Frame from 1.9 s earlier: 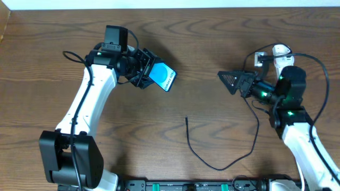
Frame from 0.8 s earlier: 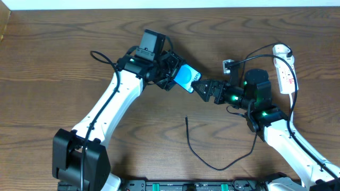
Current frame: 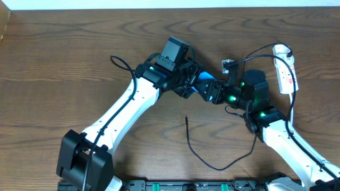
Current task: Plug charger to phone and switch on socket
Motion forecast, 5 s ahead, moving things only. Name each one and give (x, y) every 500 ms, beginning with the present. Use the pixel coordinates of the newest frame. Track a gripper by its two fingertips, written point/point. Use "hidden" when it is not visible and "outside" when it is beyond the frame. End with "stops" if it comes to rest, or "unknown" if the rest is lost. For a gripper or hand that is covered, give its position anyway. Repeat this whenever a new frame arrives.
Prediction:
blue-screen Galaxy phone: (203, 83) (205, 83) (205, 84) (207, 83) (211, 79) (208, 77) (205, 75) (205, 72) stops
robot's left gripper: (195, 87)/(205, 71) (196, 87)/(205, 70) (196, 87)/(205, 70) (194, 89)/(206, 67) (189, 84)/(201, 61) (184, 79)/(196, 57) (183, 75)/(193, 51) (187, 72)/(193, 51) (191, 73)/(198, 51) (193, 67)/(196, 57) (194, 65)/(195, 58)
robot's right gripper: (193, 84)/(203, 83) (197, 83)/(200, 83) (200, 84)/(200, 84) (200, 83)/(200, 83) (208, 79)/(208, 79) (208, 80)/(208, 80) (205, 75)/(205, 76) (202, 73)/(202, 73) stops

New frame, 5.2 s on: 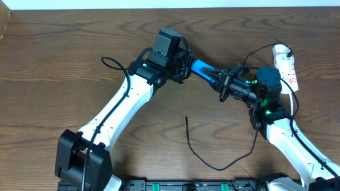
blue-screen Galaxy phone: (205, 72) (204, 71) (204, 69) (194, 63) (164, 59) (143, 57) (138, 58) (132, 58) stops
robot's left gripper: (194, 64)/(195, 59) (195, 61)/(195, 60) (194, 61)/(195, 60) (182, 55)/(182, 54) (158, 46)/(158, 45) (143, 43)/(143, 43) (136, 42)/(136, 41) (133, 41)/(133, 41) stops
robot's right gripper: (200, 72)/(200, 72) (201, 70)/(201, 71) (203, 61)/(197, 81) (206, 57)/(200, 82) (204, 64)/(203, 81) (197, 79)/(201, 84) (179, 90)/(190, 91) (169, 95)/(189, 93) (164, 108)/(188, 106) (171, 114)/(195, 114) (171, 121)/(195, 121)

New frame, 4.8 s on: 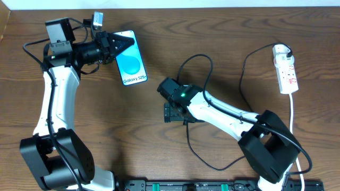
blue-screen Galaxy phone: (130, 58) (130, 58) (130, 58) (130, 58) (130, 58) (130, 57) (126, 42) (123, 29) (123, 27) (126, 27) (128, 27)
black charger cable: (258, 125) (258, 125) (258, 125) (257, 125) (254, 122) (248, 116) (239, 111) (232, 106) (226, 105) (222, 103) (221, 103)
robot's left gripper: (132, 41)/(133, 41) (133, 41)/(133, 41) (132, 41)/(133, 41) (132, 41)/(133, 41) (132, 41)/(133, 41) (132, 41)/(132, 40) (126, 20)/(126, 20) (122, 6)/(122, 6) (122, 5)/(122, 4) (127, 5)/(127, 5) (127, 5)/(127, 5)
robot's right gripper: (171, 116)/(194, 117) (175, 121)/(190, 122) (176, 125)/(189, 125) (183, 125)/(183, 125) (182, 114)/(182, 114) (168, 86)/(168, 86) (161, 78)/(161, 78) (152, 73)/(152, 73) (147, 75)/(147, 75) (145, 72)/(145, 72) (145, 72)/(145, 72)

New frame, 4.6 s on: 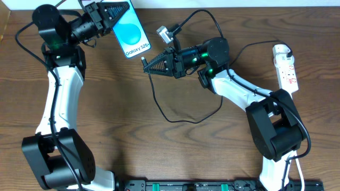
robot's left gripper: (127, 5)/(127, 5) (127, 5)/(127, 5) (128, 5)/(128, 5) (129, 6)/(129, 5) (130, 7)/(130, 7) (130, 7)/(130, 7) (130, 7)/(130, 7) (131, 8)/(131, 7) (132, 10)/(132, 9) stops

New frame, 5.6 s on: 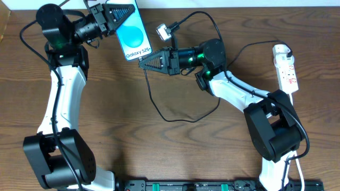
blue-screen Galaxy phone: (132, 30) (129, 32) (125, 33) (119, 34) (114, 36) (130, 50) (147, 64) (163, 78) (172, 85) (181, 92) (183, 95)
black charger cable: (219, 103) (218, 104) (216, 103) (214, 102) (212, 100) (221, 104) (229, 109) (238, 113) (242, 116) (247, 119) (249, 120)
robot's left gripper: (134, 9)/(134, 8) (138, 14)/(139, 14) (123, 13)/(123, 13) (117, 14)/(117, 13) (119, 16)/(119, 16) (144, 31)/(144, 31) (153, 52)/(153, 51) (168, 65)/(168, 65) (183, 77)/(184, 77) (188, 81)/(189, 81) (187, 85)/(188, 85)
robot's right gripper: (141, 66)/(141, 66) (143, 57)/(143, 54) (146, 58)/(145, 54) (151, 62)/(156, 66) (166, 65)/(181, 70) (191, 61)/(215, 65) (198, 65)/(224, 70) (199, 68)/(225, 72) stops

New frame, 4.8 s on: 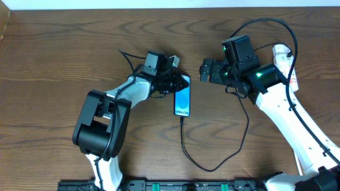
robot's left gripper: (187, 85)/(188, 85) (188, 81)/(189, 81) (190, 80)/(191, 79) (190, 81)/(191, 81) (190, 86)/(190, 85) (189, 86)/(191, 85) (189, 86)/(195, 83) (188, 86)/(197, 82) (186, 85)/(199, 79) (184, 85)/(198, 78) (183, 85)/(197, 76)

